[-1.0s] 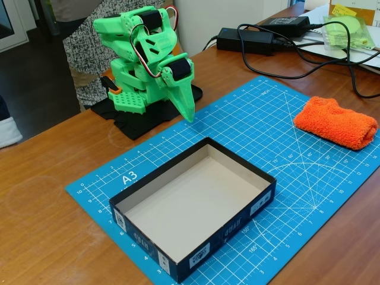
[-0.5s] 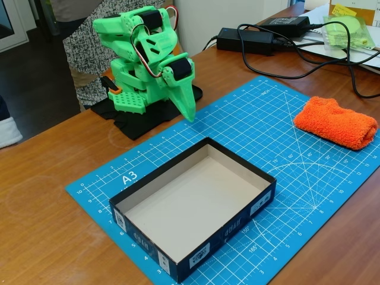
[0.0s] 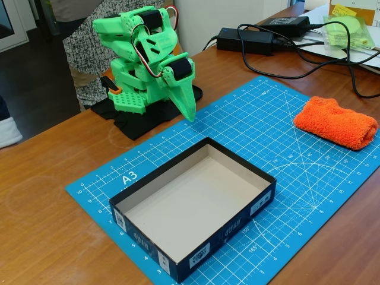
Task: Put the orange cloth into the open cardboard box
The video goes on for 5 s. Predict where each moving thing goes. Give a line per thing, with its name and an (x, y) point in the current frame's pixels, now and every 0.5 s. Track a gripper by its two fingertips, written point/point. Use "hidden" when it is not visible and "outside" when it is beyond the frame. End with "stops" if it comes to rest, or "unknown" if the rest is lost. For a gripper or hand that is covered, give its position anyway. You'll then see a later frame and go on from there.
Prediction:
orange cloth: (336, 122) (336, 122) (336, 122) (336, 122) (336, 122) (336, 123) (337, 124) (340, 113) (276, 113) (196, 144) (199, 196)
gripper: (194, 120)/(194, 120) (195, 119)/(195, 119) (202, 97)/(202, 97) (271, 76)/(298, 70) (305, 101)/(350, 95) (309, 126)/(352, 119) (310, 132)/(343, 126) (314, 126)/(316, 126) (277, 75)/(279, 74) (162, 135)/(163, 136) (189, 181)/(190, 182)

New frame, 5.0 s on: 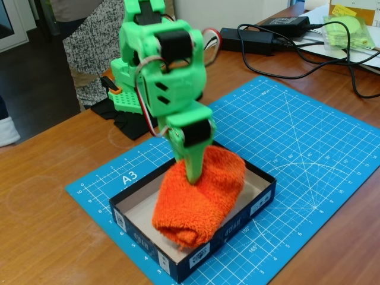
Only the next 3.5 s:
orange cloth: (199, 196) (203, 227) stops
open cardboard box: (193, 207) (196, 216) stops
gripper: (189, 181)/(190, 182) (191, 207)/(198, 216) (202, 128)/(223, 142) (186, 96)/(194, 86) (193, 122)/(193, 122) stops

